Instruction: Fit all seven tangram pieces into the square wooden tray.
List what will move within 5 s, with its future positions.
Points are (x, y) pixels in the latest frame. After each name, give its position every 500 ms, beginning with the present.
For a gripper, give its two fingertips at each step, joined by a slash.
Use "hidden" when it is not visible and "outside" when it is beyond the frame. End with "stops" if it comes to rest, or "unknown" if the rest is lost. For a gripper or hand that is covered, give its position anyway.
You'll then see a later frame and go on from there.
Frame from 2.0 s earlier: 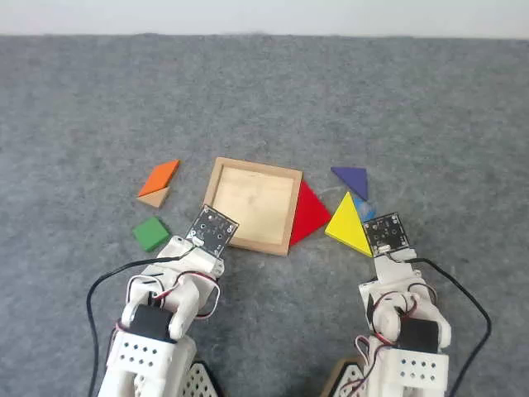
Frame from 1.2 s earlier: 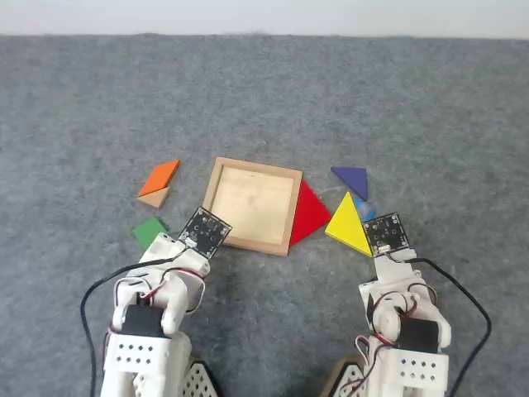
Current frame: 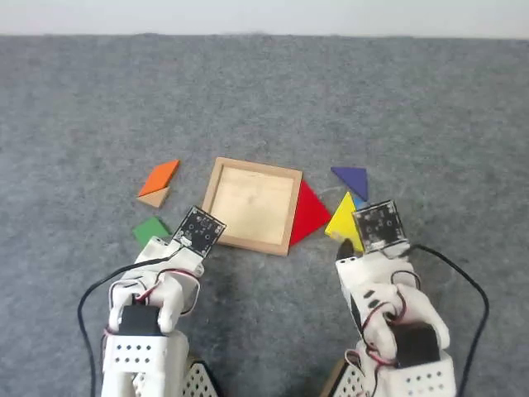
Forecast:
small blue triangle: (364, 210) hidden hidden hidden hidden hidden (369, 208) hidden hidden hidden (375, 211)
left gripper: (164, 251)/(171, 255) (164, 251)/(171, 255) (164, 251)/(171, 255) (164, 251)/(171, 255) (164, 251)/(171, 255) (164, 251)/(171, 255) (164, 251)/(171, 255) (161, 245)/(170, 247) (141, 215)/(164, 211) (136, 212)/(176, 204) (139, 212)/(188, 208)
right gripper: (370, 237)/(346, 239) (364, 227)/(341, 236) (353, 226)/(332, 235) (342, 224)/(323, 235) (339, 227)/(322, 242) (347, 233)/(331, 252) (374, 233)/(363, 253) (369, 218)/(357, 236) (348, 202)/(333, 219) (338, 192)/(323, 210) (338, 203)/(323, 224)

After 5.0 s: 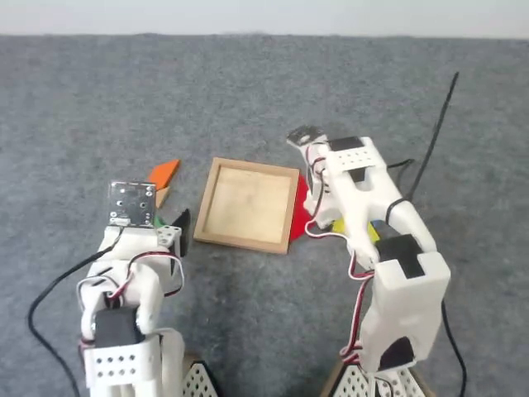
large yellow triangle: (352, 218) (354, 218) (355, 218) (354, 218) (348, 218) (345, 220) (343, 220) (338, 219) (333, 218) (334, 216) (336, 214)
large red triangle: (306, 207) (306, 208) (306, 208) (306, 208) (306, 208) (306, 208) (306, 208) (305, 205) (302, 191) hidden hidden
left gripper: (139, 212)/(188, 208) (141, 213)/(194, 213) (145, 217)/(196, 221) (148, 220)/(198, 225) (148, 220)/(198, 225) (148, 220)/(198, 225) (148, 220)/(198, 225) (149, 220)/(198, 226) (149, 220)/(198, 226) (148, 220)/(196, 225) (147, 221)/(194, 223)
right gripper: (338, 203)/(323, 224) (339, 209)/(326, 232) (342, 218)/(329, 244) (342, 222)/(331, 248) (341, 218)/(330, 246) (334, 216)/(322, 246) (330, 213)/(319, 242) (331, 208)/(324, 240) (341, 207)/(347, 242) (333, 205)/(331, 240) (322, 201)/(308, 236)

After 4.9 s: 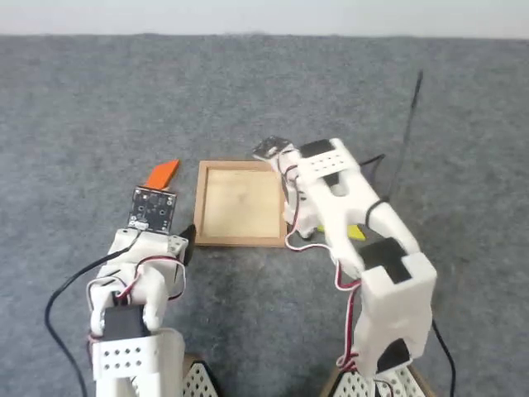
large yellow triangle: (336, 215) (334, 211) (334, 211) (336, 210) (338, 210) (338, 210) (336, 213) (336, 213) (332, 220) (308, 206) (283, 192)
left gripper: (148, 221)/(194, 224) (145, 220)/(192, 220) (145, 220)/(192, 220) (145, 220)/(192, 220) (145, 220)/(192, 220) (145, 220)/(192, 220) (145, 220)/(192, 220) (145, 220)/(192, 220) (145, 220)/(192, 220) (139, 229)/(178, 228) (133, 238)/(164, 236)
right gripper: (322, 203)/(308, 237) (322, 194)/(308, 231) (322, 194)/(309, 232) (323, 198)/(313, 237) (324, 200)/(318, 239) (326, 199)/(321, 236) (326, 201)/(320, 237) (326, 203)/(318, 237) (322, 211)/(318, 246) (299, 197)/(296, 229) (275, 183)/(273, 213)

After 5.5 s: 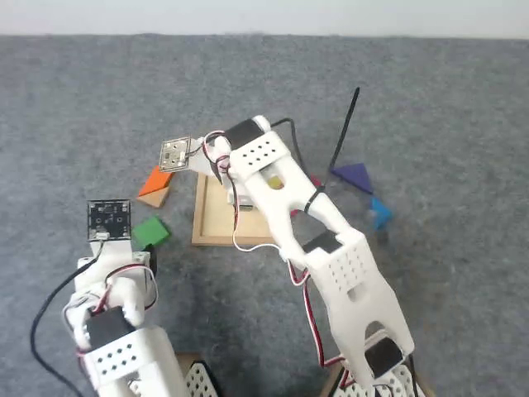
large yellow triangle: (259, 178) (251, 181) (244, 185) (241, 188) (242, 187) (244, 184) (246, 179) stops
left gripper: (126, 247)/(150, 244) (126, 247)/(150, 244) (126, 247)/(150, 244) (126, 247)/(150, 244) (126, 247)/(150, 244) (126, 247)/(150, 244) (126, 247)/(150, 244) (126, 247)/(150, 244) (131, 240)/(161, 239) (133, 229)/(171, 231) (136, 222)/(175, 225)
right gripper: (251, 170)/(250, 197) (245, 173)/(243, 200) (239, 173)/(237, 201) (230, 170)/(228, 198) (219, 182)/(217, 205) (226, 184)/(224, 206) (231, 176)/(226, 196) (268, 136)/(259, 152) (308, 175)/(298, 190) (330, 192)/(320, 207) (360, 191)/(350, 205)

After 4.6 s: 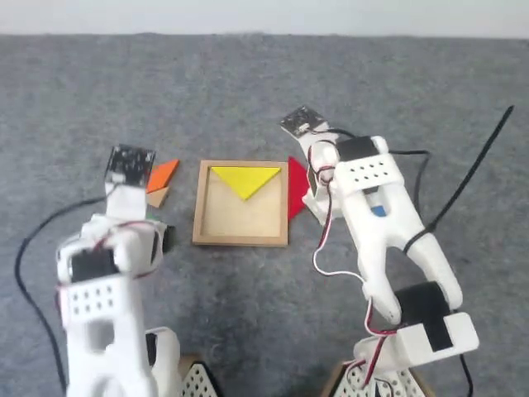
left gripper: (134, 227)/(173, 230) (136, 223)/(175, 226) (136, 224)/(175, 228) (133, 215)/(172, 218) (139, 200)/(180, 206) (141, 196)/(177, 209) (142, 191)/(168, 214) (144, 199)/(168, 230) (148, 202)/(175, 237) stops
right gripper: (335, 196)/(325, 210) (364, 193)/(354, 207) (382, 203)/(372, 217) (388, 207)/(377, 217) (391, 210)/(379, 220) stops

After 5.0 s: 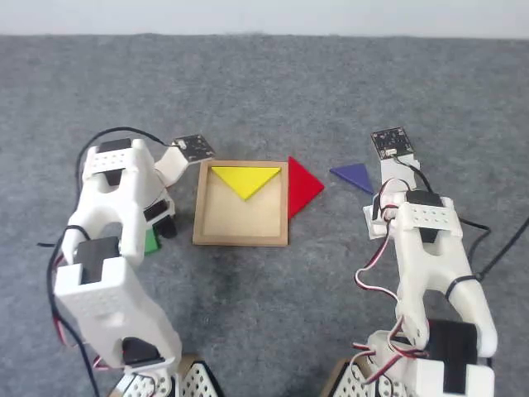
small tan triangle: hidden hidden hidden hidden (169, 225) (170, 225) (173, 227) (178, 233) (180, 237) stops
left gripper: (148, 203)/(172, 237) (153, 209)/(173, 238) (160, 219)/(173, 239) (156, 222)/(169, 244) (148, 212)/(162, 240) (149, 201)/(153, 235) (152, 201)/(162, 240) (153, 207)/(171, 249) (151, 213)/(166, 255) (143, 218)/(148, 252) (159, 225)/(164, 252)

